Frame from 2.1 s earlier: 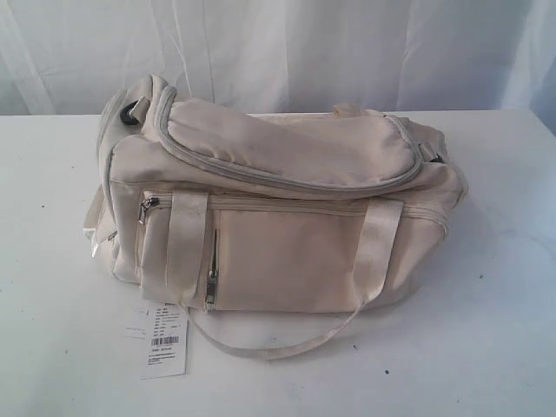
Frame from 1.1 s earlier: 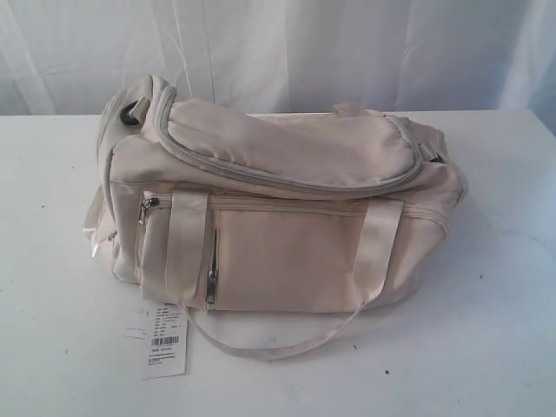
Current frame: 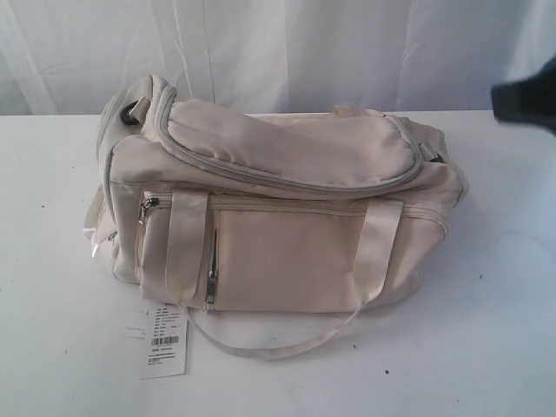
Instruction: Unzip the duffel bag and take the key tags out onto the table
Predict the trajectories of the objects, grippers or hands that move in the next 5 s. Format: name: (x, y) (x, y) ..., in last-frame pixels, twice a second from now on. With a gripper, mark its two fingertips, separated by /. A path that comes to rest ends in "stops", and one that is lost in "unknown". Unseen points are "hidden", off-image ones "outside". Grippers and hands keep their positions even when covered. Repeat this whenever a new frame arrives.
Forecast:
beige duffel bag: (271, 208) (271, 208) (271, 208) (271, 208) (271, 208) (271, 208) (274, 236) (280, 276) stops
robot's left gripper: outside outside outside outside (253, 158)/(255, 174) (300, 176)/(306, 227) (296, 290)/(297, 298) (307, 327)/(324, 375) (249, 148)/(267, 174) (292, 111)/(294, 110) (331, 156)/(366, 147)
robot's right gripper: (504, 109)/(504, 109) (533, 41)/(533, 41) (512, 289)/(512, 289) (492, 278)/(492, 278) (497, 245)/(497, 245) (500, 237)/(500, 237) (499, 233)/(499, 233) (474, 184)/(482, 184) (425, 116)/(473, 119) (425, 178)/(472, 178) (452, 132)/(504, 133)

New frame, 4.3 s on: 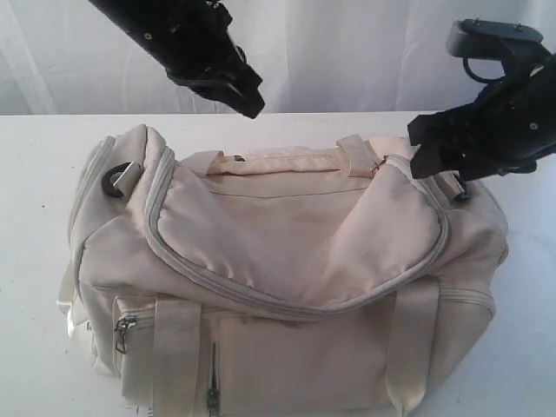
beige duffel bag: (280, 276) (280, 276) (280, 276) (280, 275) (284, 267) (287, 262) stops
robot's left gripper: (252, 111)/(254, 112) (334, 150)/(369, 141) (351, 160)/(386, 151) (366, 134)/(369, 134) (356, 74)/(359, 74) (358, 81)/(360, 81) stops
robot's right gripper: (410, 169)/(456, 172) (452, 132)/(504, 133) (452, 133)/(503, 134) (452, 133)/(503, 134) (447, 106)/(497, 108) (374, 86)/(411, 77) (350, 116)/(382, 107) (353, 125)/(374, 121) (365, 119)/(365, 119) (340, 148)/(357, 111) (343, 164)/(358, 133)

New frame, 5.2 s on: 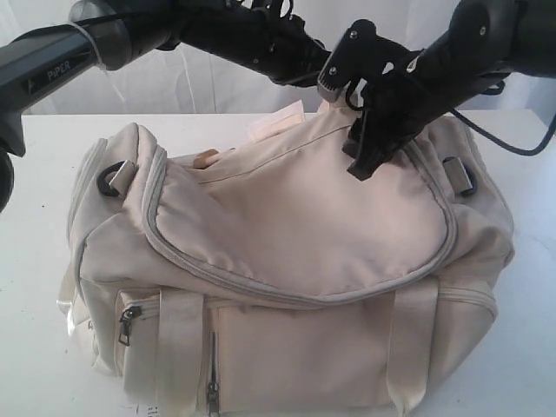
robot's left gripper: (349, 76)/(351, 76) (354, 79)/(357, 79) (354, 79)/(356, 79) (351, 79)/(353, 79) (351, 79)/(354, 79) (351, 80)/(354, 80) (349, 82)/(352, 82) (351, 83)/(353, 83) (352, 89)/(354, 90) (353, 83)/(355, 83) (352, 83)/(355, 83)
robot's right gripper: (348, 159)/(366, 130) (367, 121)/(368, 120) (388, 110)/(388, 109) (413, 127)/(413, 127) (384, 109)/(389, 104) (336, 133)/(362, 99) (351, 125)/(365, 110) (379, 120)/(379, 119) (356, 116)/(378, 85) (345, 136)/(366, 108) (352, 143)/(373, 113)

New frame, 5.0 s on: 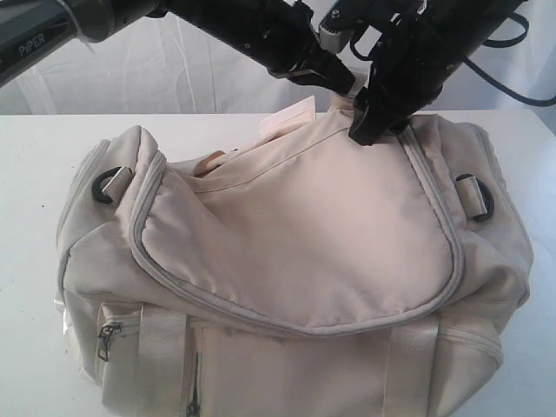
robot's right gripper: (352, 143)/(373, 113) (357, 140)/(375, 112) (354, 145)/(367, 126) (374, 118)/(374, 117) (398, 115)/(398, 114) (398, 118)/(399, 118) (362, 127)/(379, 93) (358, 146)/(372, 116) (362, 147)/(373, 125) (391, 99)/(407, 76) (413, 107)/(414, 107)

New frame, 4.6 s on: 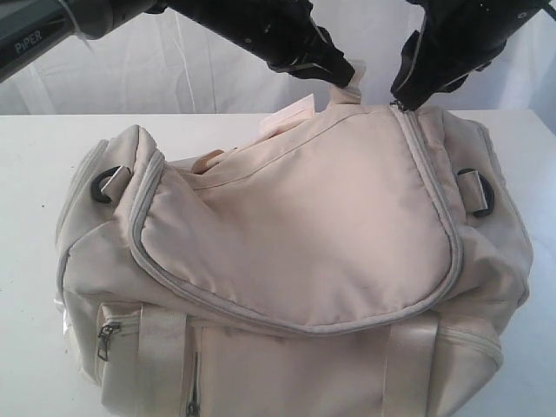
robot's right gripper: (394, 100)/(412, 78) (414, 108)/(414, 108) (354, 122)/(380, 113) (355, 145)/(390, 140) (364, 151)/(399, 147) (362, 138)/(396, 134) (353, 142)/(383, 140) (388, 144)/(388, 144) (349, 125)/(356, 97) (337, 146)/(343, 122) (370, 109)/(370, 109)

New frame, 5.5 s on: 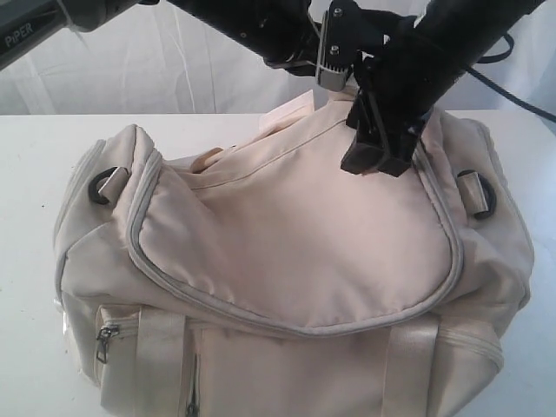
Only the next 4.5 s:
robot's left gripper: (349, 72)/(352, 72) (346, 75)/(348, 76) (347, 74)/(350, 74) (348, 72)/(350, 72) (343, 73)/(345, 73) (344, 77)/(347, 78) (335, 73)/(338, 74) (310, 70)/(333, 74) (308, 70)/(337, 72) (287, 155)/(303, 158)
robot's right gripper: (345, 171)/(350, 130) (365, 141)/(365, 139) (398, 118)/(399, 117) (419, 115)/(420, 114) (435, 177)/(436, 177) (484, 250)/(485, 249) (467, 341)/(468, 340) (435, 362)/(436, 361) (421, 345)/(429, 338) (421, 252)/(471, 219)

